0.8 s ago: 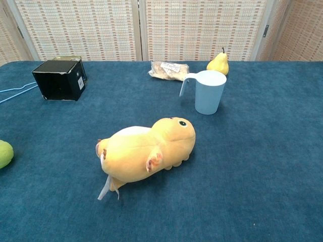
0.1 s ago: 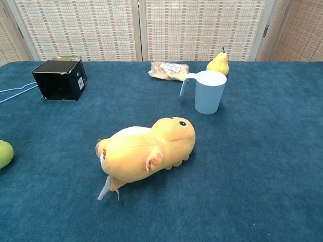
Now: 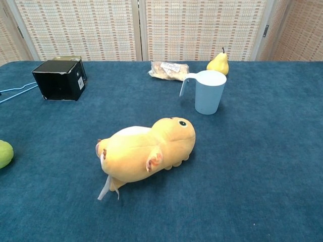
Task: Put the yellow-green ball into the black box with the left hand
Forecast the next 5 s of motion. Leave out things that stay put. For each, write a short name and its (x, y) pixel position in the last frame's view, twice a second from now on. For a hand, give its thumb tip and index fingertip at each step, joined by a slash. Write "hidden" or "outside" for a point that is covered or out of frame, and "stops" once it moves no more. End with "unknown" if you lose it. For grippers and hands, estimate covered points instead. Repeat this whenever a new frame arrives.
yellow-green tennis ball: (0, 154) (0, 154) (0, 154) (0, 154) (0, 154) (15, 140) (42, 117) (52, 106) (56, 95) (58, 85) (58, 85)
five-fingered robot hand: outside outside outside outside (6, 177)/(1, 172) (22, 161)/(16, 157) (43, 141)/(37, 138) (57, 122)/(50, 119) (57, 110)/(51, 107) (54, 103)/(48, 100) (52, 102)/(46, 98)

